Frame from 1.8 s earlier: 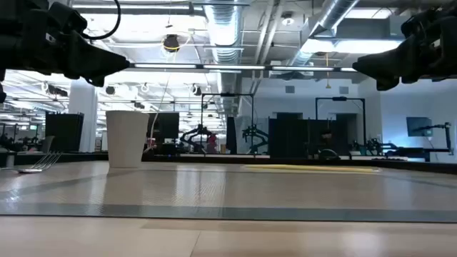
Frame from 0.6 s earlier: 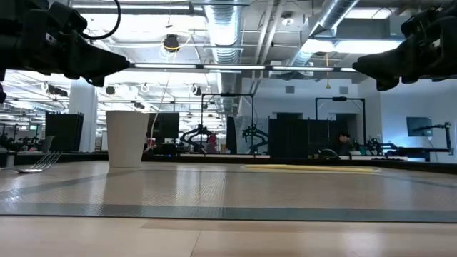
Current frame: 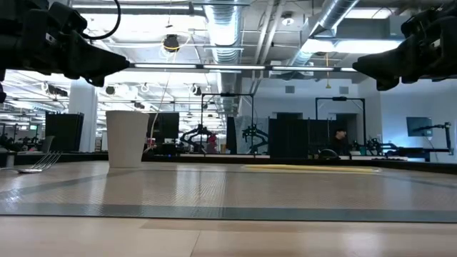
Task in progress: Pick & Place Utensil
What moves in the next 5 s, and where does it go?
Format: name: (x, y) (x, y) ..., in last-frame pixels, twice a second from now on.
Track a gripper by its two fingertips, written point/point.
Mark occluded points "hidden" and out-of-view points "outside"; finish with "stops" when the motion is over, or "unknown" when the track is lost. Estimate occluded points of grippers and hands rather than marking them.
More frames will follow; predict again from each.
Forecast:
robot's left gripper: (128, 64)/(125, 61) (128, 64)/(125, 61) (128, 64)/(125, 61) (128, 64)/(125, 61) (128, 64)/(125, 61) (129, 63)/(125, 59) (129, 55)/(126, 49) outside outside outside outside
robot's right gripper: (357, 63)/(353, 67) (357, 63)/(353, 67) (357, 63)/(353, 67) (357, 63)/(353, 67) (357, 63)/(353, 67) (357, 60)/(353, 66) (351, 57)/(349, 65) (362, 16)/(358, 25) (362, 16)/(358, 25) (359, 24)/(355, 34) (357, 31)/(353, 42)

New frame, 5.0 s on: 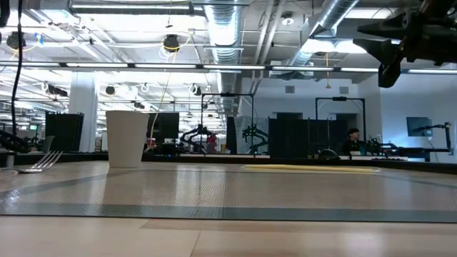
white ribbed bowl: hidden hidden (14, 25) (98, 59) (183, 92) (253, 120) (264, 120) (281, 134) (285, 137) stops
robot's left gripper: outside outside (24, 37)/(23, 35) (218, 80)/(218, 79) (217, 131)/(217, 130) (212, 137)/(214, 135) (215, 138)/(220, 132) (221, 130)/(226, 122) (220, 18)/(222, 5) outside (164, 43)/(162, 34)
robot's right gripper: (357, 31)/(353, 42) (357, 30)/(353, 40) (358, 27)/(354, 37) (359, 24)/(355, 35) (359, 24)/(355, 35) (359, 24)/(355, 34) (359, 24)/(355, 34) (359, 24)/(355, 35) (359, 24)/(355, 35) (358, 25)/(354, 35) outside

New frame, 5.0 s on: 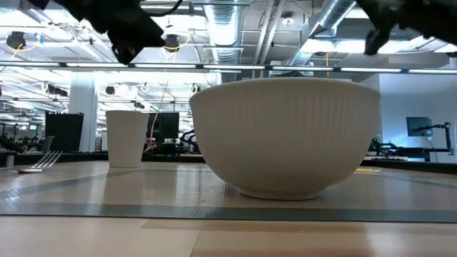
white ribbed bowl: (285, 137) (285, 137) (285, 137) (285, 137) (285, 137) (285, 137) (285, 137) (285, 137) (285, 137) (282, 135) (277, 131)
green-handled spoon: hidden hidden hidden hidden hidden (443, 101) (411, 79) (377, 55) (373, 51) (367, 58) (363, 63)
robot's left gripper: (164, 43)/(162, 34) (169, 36)/(167, 27) (171, 34)/(168, 24) (171, 32)/(169, 22) (172, 29)/(170, 20) (173, 28)/(171, 18) (173, 28)/(171, 18) (173, 21)/(170, 10) (194, 36)/(191, 28) (220, 82)/(220, 82) (228, 102)/(228, 102)
robot's right gripper: outside outside/(312, 2) outside outside outside outside (409, 92)/(409, 92) (345, 43)/(345, 43) (353, 60)/(353, 60) (329, 69)/(330, 70) (335, 73)/(336, 74)

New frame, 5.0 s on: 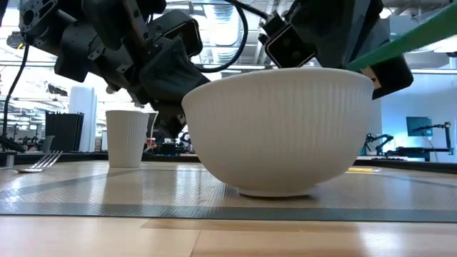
white ribbed bowl: (277, 131) (281, 133) (285, 136) stops
green-handled spoon: (363, 63) (362, 83) (361, 100) stops
robot's left gripper: (228, 102)/(228, 102) (230, 99)/(230, 99) (231, 97)/(231, 96) (226, 33)/(225, 33) (138, 42)/(138, 38) outside (241, 45)/(242, 45) (229, 57)/(229, 57) (224, 33)/(224, 33) (135, 32)/(134, 25) outside
robot's right gripper: (335, 73)/(336, 74) (335, 101)/(345, 114) (299, 67)/(307, 81) (283, 67)/(285, 73) (273, 44)/(273, 48) (243, 109)/(247, 112) (210, 115)/(215, 118) (214, 108)/(218, 110) (218, 83)/(222, 87) (238, 35)/(240, 40) (239, 20)/(241, 26)

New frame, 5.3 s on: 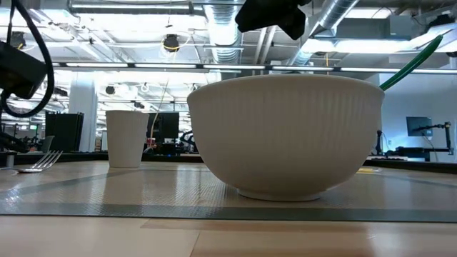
orange-handled fork: (16, 166) (16, 166) (16, 166) (16, 166) (18, 166) (28, 159) (66, 78) (114, 29) (155, 22) (197, 16) (191, 34)
robot's left gripper: outside outside outside outside outside outside (78, 72)/(78, 72) outside outside (204, 17)/(204, 17) (193, 36)/(193, 36)
robot's right gripper: (238, 23)/(240, 29) (236, 29)/(239, 35) (236, 29)/(239, 35) (236, 30)/(238, 35) (236, 30)/(238, 35) (236, 30)/(238, 35) (236, 31)/(238, 36) (241, 33)/(243, 38) (290, 52)/(290, 57) (297, 57)/(296, 62) (277, 80)/(276, 86)

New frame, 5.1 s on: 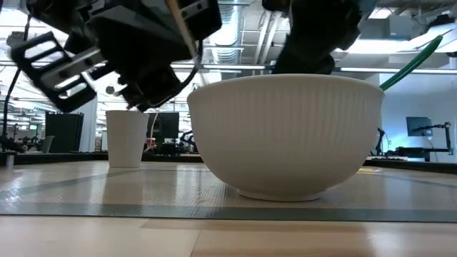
orange-handled fork: (188, 39) (223, 64) (270, 73) stops
robot's left gripper: (191, 49)/(191, 49) (222, 66)/(227, 63) (229, 64)/(237, 58) outside outside (172, 48)/(172, 44) (155, 90)/(157, 87) (146, 116)/(148, 115) (147, 102)/(150, 101) (119, 122)/(121, 122) (125, 121)/(128, 120)
robot's right gripper: (271, 83)/(270, 88) (277, 90)/(276, 95) (279, 91)/(278, 97) (274, 58)/(273, 64) (277, 3)/(276, 9) (279, 38)/(279, 44) stops

